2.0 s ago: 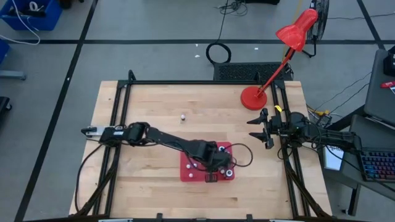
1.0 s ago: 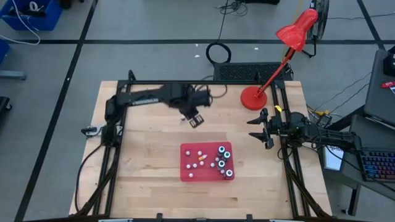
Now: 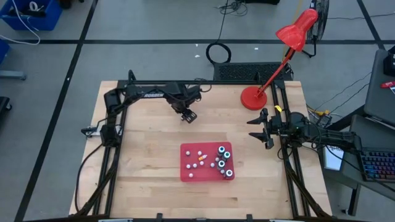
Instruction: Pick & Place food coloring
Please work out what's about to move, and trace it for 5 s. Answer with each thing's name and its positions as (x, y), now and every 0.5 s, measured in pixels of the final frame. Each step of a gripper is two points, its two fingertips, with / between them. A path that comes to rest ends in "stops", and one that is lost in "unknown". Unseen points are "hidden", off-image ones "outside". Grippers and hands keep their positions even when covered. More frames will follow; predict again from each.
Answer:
small white-capped food coloring bottle: (183, 118) hidden hidden hidden hidden hidden hidden hidden hidden hidden (206, 174)
robot's left gripper: (180, 112)/(185, 117) (183, 115)/(187, 120) (180, 116)/(185, 121) (182, 117)/(183, 119) (191, 129)/(192, 131) (201, 160)/(201, 163) (209, 166)/(209, 169) (207, 171)/(207, 174) (207, 168)/(209, 176) (210, 164)/(211, 175) (164, 140)/(163, 155)

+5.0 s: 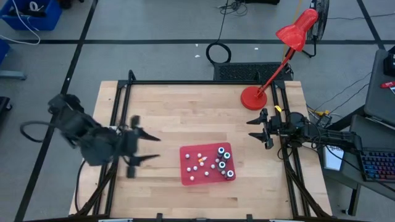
robot's left gripper: (164, 140)/(163, 155) (141, 114)/(144, 124) (150, 127)/(149, 138) (152, 124)/(151, 134) (156, 129)/(156, 138) stops

